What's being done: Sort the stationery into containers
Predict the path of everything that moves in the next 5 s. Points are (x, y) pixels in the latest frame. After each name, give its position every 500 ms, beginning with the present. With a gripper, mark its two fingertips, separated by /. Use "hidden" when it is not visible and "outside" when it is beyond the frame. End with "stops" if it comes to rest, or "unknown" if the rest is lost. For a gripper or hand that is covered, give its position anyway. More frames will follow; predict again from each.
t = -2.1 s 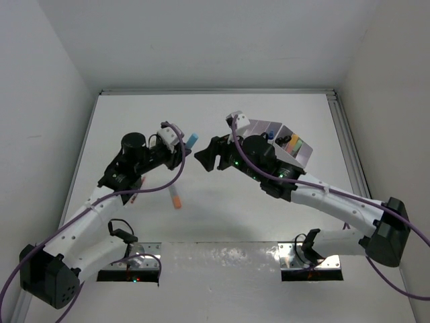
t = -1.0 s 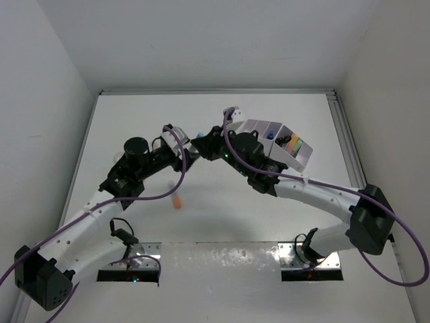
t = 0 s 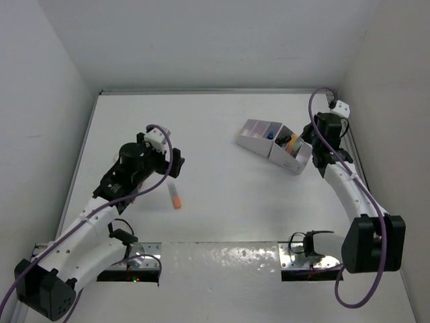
blue highlighter: (300, 141) hidden (296, 149) hidden hidden hidden hidden (298, 146) stops
orange highlighter: (175, 196) (175, 196) (175, 196) hidden hidden hidden hidden (198, 151) hidden (226, 139) hidden
robot's left gripper: (161, 147)/(182, 157) (160, 156)/(180, 167) (179, 181)/(170, 200) (179, 192)/(169, 204) (174, 200)/(172, 202) (188, 142)/(189, 146) (197, 143)/(199, 147) (200, 148)/(202, 151) (201, 145)/(204, 149) (179, 147)/(199, 161) (162, 153)/(184, 162)
robot's right gripper: (307, 127)/(310, 129) (292, 138)/(303, 143) (290, 125)/(307, 130) (280, 135)/(297, 138) (276, 140)/(293, 142) (237, 148)/(253, 145) (202, 143)/(215, 138) (200, 140)/(206, 138) (201, 142)/(203, 141) (288, 112)/(291, 113) (308, 125)/(311, 126)

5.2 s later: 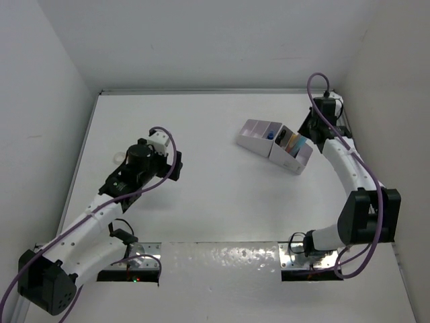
pink pen: hidden hidden (127, 186) (127, 186) (127, 186) (127, 184) (130, 151) (173, 111) (245, 87) (263, 106) (260, 122)
robot's left gripper: (158, 154)/(180, 162) (148, 155)/(172, 159) (137, 156)/(146, 158) (115, 174)/(122, 176) (121, 180)/(127, 183) (122, 185)/(126, 187) (127, 179)/(128, 179) (165, 95)/(165, 95) (261, 93)/(261, 94) (264, 108)/(265, 108) (261, 127)/(263, 129)
robot's right gripper: (304, 128)/(306, 130) (290, 135)/(303, 140) (284, 121)/(286, 121) (245, 134)/(249, 133) (246, 143)/(250, 143) (250, 143)/(255, 142) (251, 143)/(256, 142) (262, 143)/(266, 143) (280, 161)/(284, 161) (289, 166)/(293, 166) (292, 166)/(296, 167)

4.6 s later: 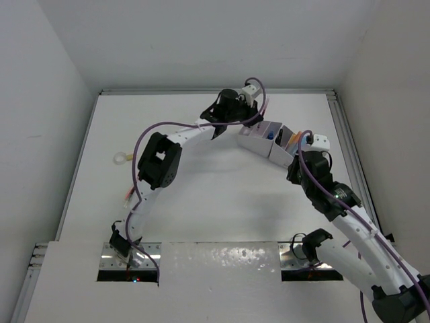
pink pen: (263, 114) (260, 124) (258, 128) stops
robot's left gripper: (262, 117)/(263, 117) (259, 123)/(265, 128) (214, 77)/(223, 83) (121, 170)/(131, 175) (127, 172)/(133, 176) (130, 181)/(135, 184) (131, 184)/(133, 185) (127, 179)/(130, 180) (130, 181)/(134, 183) stops
robot's right gripper: (290, 166)/(294, 167) (292, 166)/(297, 167) (281, 165)/(286, 165) (260, 167)/(266, 166) (264, 165)/(270, 164) (266, 164)/(273, 164) (270, 164)/(277, 164) stops

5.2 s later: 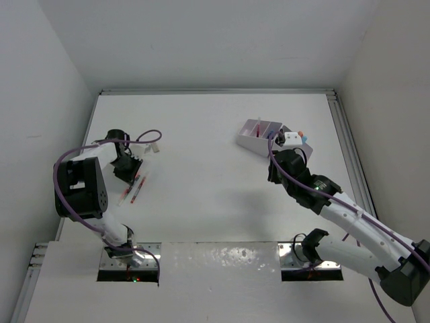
orange pen: (129, 187) (131, 184) (132, 186) (168, 135) (223, 77) (264, 105) (267, 114) (263, 121) (261, 126) stops
robot's left gripper: (132, 183)/(133, 183) (132, 182)/(133, 183) (133, 184)/(134, 184) (136, 133)/(137, 133) (232, 72)/(232, 72) (267, 104)/(267, 105) (267, 114)/(267, 115) (260, 113)/(267, 120) (189, 87)/(191, 89) (128, 178)/(135, 181) (127, 186)/(133, 189)
robot's right gripper: (270, 166)/(277, 166) (270, 166)/(277, 166) (271, 166)/(278, 166) (271, 165)/(278, 165) (279, 169)/(285, 170) (288, 176)/(294, 177) (291, 177)/(297, 178) (291, 177)/(298, 178) (281, 173)/(287, 174) (269, 174)/(275, 174) (273, 172)/(280, 172)

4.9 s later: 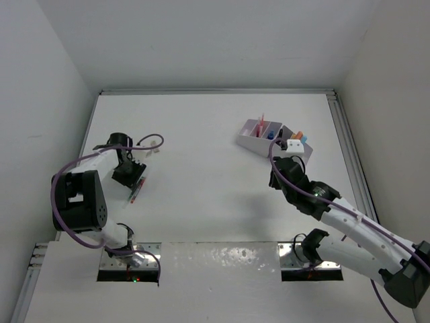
green pen: (134, 191) (132, 190) (130, 182) (164, 100) (235, 101) (261, 108) (264, 118) (257, 127) (260, 127) stops
robot's left gripper: (127, 184)/(133, 188) (130, 188)/(135, 191) (127, 185)/(128, 185) (148, 99)/(149, 99) (248, 104)/(249, 104) (263, 106)/(263, 106) (264, 115)/(267, 118) (244, 92)/(253, 98) (132, 152)/(148, 160) (132, 180)/(141, 184) (140, 183)/(140, 183)
robot's right gripper: (272, 172)/(279, 172) (275, 172)/(282, 172) (276, 172)/(283, 172) (279, 176)/(284, 177) (285, 181)/(291, 182) (291, 184)/(296, 186) (291, 182)/(297, 184) (290, 181)/(296, 182) (274, 180)/(283, 180) (272, 177)/(282, 177) (276, 179)/(286, 179)

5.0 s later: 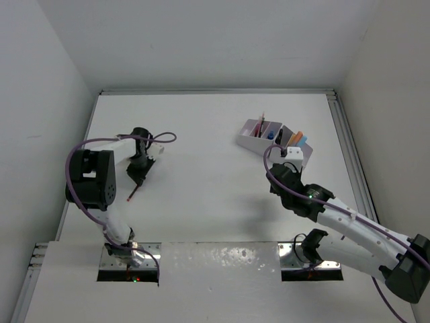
red pen: (137, 186) (175, 115) (255, 108) (260, 121) (260, 128) stops
clear tape roll: hidden (120, 158) (120, 158) (120, 158) (120, 158) (120, 158) (120, 158) (119, 156) (142, 141) (239, 108) (243, 126)
robot's left gripper: (140, 183)/(140, 183) (180, 98)/(181, 99) (256, 104)/(256, 105) (262, 112)/(263, 112) (247, 86)/(262, 95) (97, 105)/(114, 107) (104, 147)/(114, 147) (111, 157)/(117, 158) (124, 128)/(124, 128) (236, 109)/(236, 109) (240, 117)/(240, 118)
robot's right gripper: (276, 179)/(286, 179) (280, 175)/(289, 177) (287, 177)/(296, 180) (293, 181)/(301, 184) (289, 180)/(299, 182) (270, 178)/(280, 178) (265, 175)/(275, 175) (271, 176)/(281, 177) (275, 175)/(285, 176) (280, 177)/(291, 179) (284, 179)/(294, 181)

